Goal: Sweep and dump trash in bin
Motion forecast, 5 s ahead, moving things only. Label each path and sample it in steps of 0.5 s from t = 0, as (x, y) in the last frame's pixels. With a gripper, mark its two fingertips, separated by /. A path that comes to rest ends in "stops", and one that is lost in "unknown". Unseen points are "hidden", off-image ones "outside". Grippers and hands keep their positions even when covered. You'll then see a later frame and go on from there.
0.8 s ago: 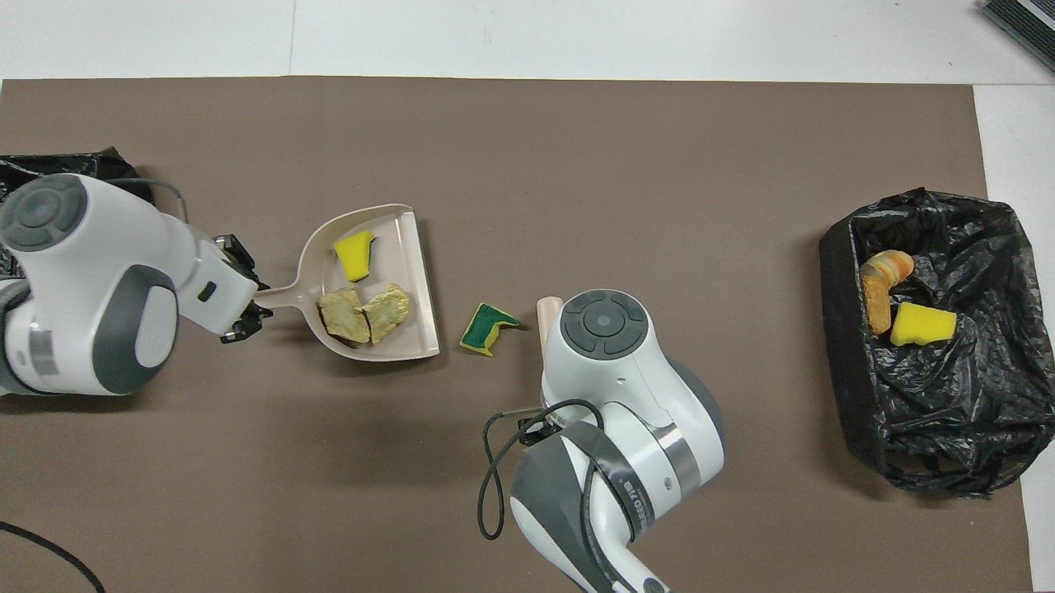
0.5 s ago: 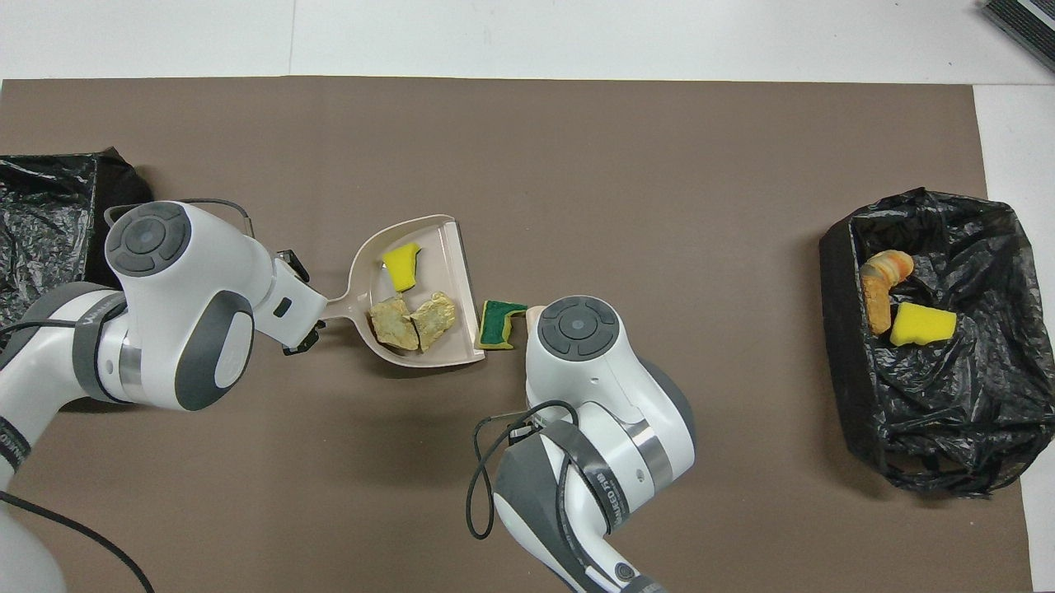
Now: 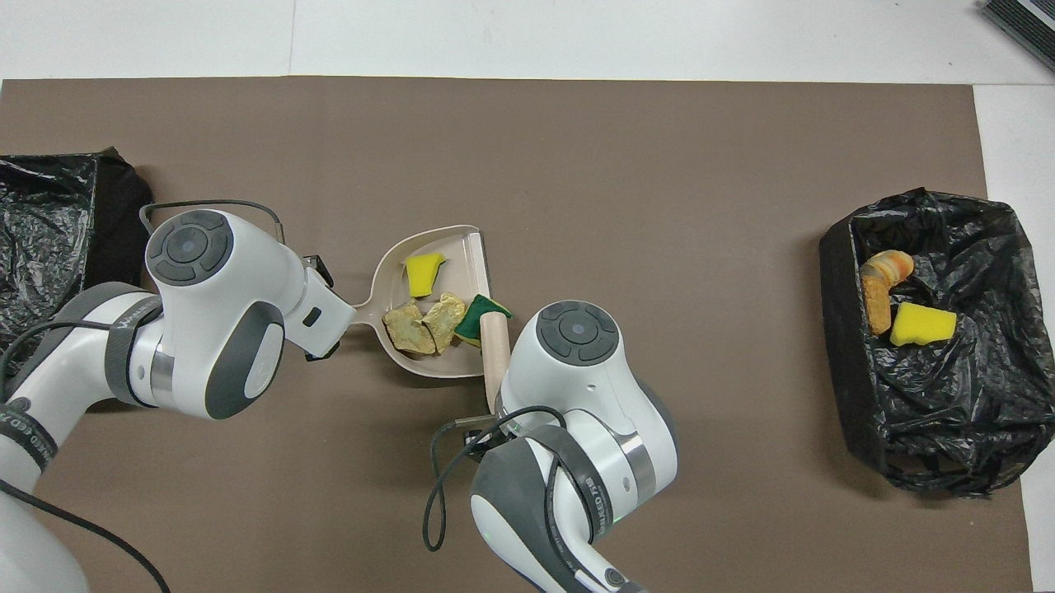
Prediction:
beige dustpan: (427, 303) (411, 300) (403, 299) (398, 298) (375, 293) (287, 283) (147, 271) (29, 248) (0, 239) hidden hidden
beige hand brush: (501, 417) (474, 422) (436, 435) (433, 439) (504, 446) (514, 510) (498, 550) (498, 545) (499, 538) stops
green and yellow sponge piece: (481, 318) (457, 316) (441, 308) (452, 256) (432, 251) (343, 236) (189, 218) (48, 201) hidden (4, 259) (28, 252)
yellow sponge piece: (422, 272) (408, 267) (400, 267) (395, 266) (374, 261) (283, 249) (138, 234) (13, 212) hidden hidden (0, 252)
tan pastry piece: (407, 329) (388, 323) (379, 322) (375, 321) (352, 318) (265, 313) (133, 307) (21, 287) hidden hidden hidden
tan pastry piece: (445, 320) (424, 315) (418, 313) (415, 311) (392, 308) (304, 301) (166, 294) (51, 277) hidden (0, 308) (0, 326)
robot's left gripper: (336, 325)/(333, 304) (315, 315)/(314, 294) (306, 313)/(305, 292) (303, 314)/(303, 293) (282, 311)/(281, 291) (183, 312)/(183, 291) (45, 317)/(43, 292) outside outside outside outside
robot's right gripper: (513, 458)/(496, 460) (487, 464)/(470, 465) (443, 487)/(424, 486) (419, 494)/(400, 491) (518, 496)/(498, 495) (524, 579)/(504, 580) outside outside (511, 581)/(485, 583) (536, 529)/(468, 527) (646, 422)/(573, 421)

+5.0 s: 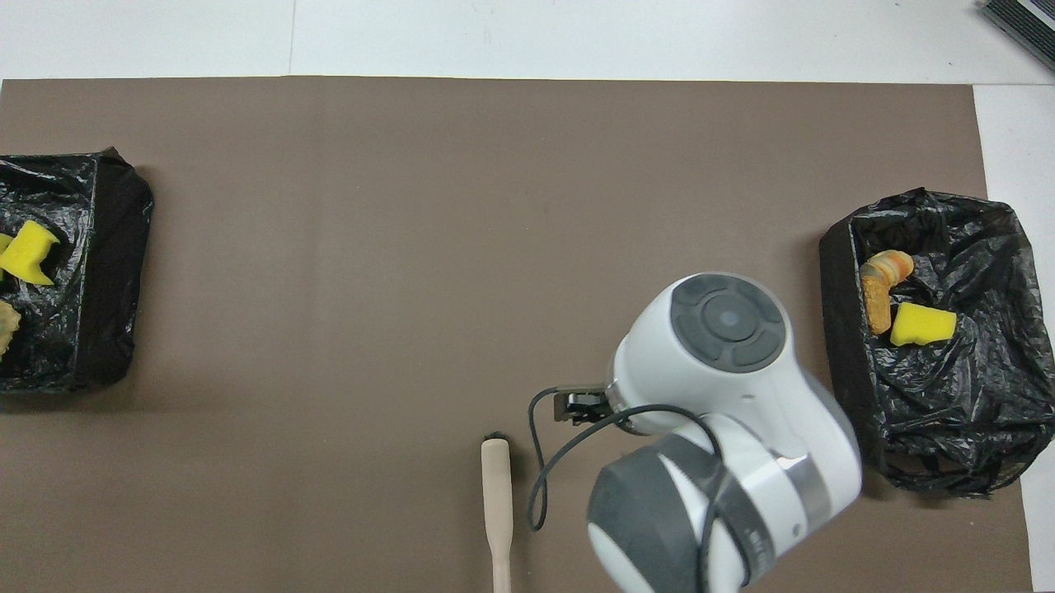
beige dustpan: hidden hidden (198, 277) (359, 257) (456, 264) (502, 269) (517, 280) stops
robot's left gripper: outside outside (56, 293)/(54, 269) (311, 321)/(295, 307) (458, 331)/(436, 330) (518, 335)/(497, 338) (519, 352)/(486, 350) (405, 352)/(334, 338) (203, 324)/(121, 307) (152, 286)/(59, 265) (131, 288)/(37, 272)
robot's right gripper: (648, 420)/(575, 419) (784, 343)/(710, 340) (915, 299)/(837, 290) (1030, 287)/(936, 289) (1021, 309)/(929, 300) (1008, 307)/(918, 302) (1003, 306)/(912, 304) (1004, 312)/(913, 309) stops

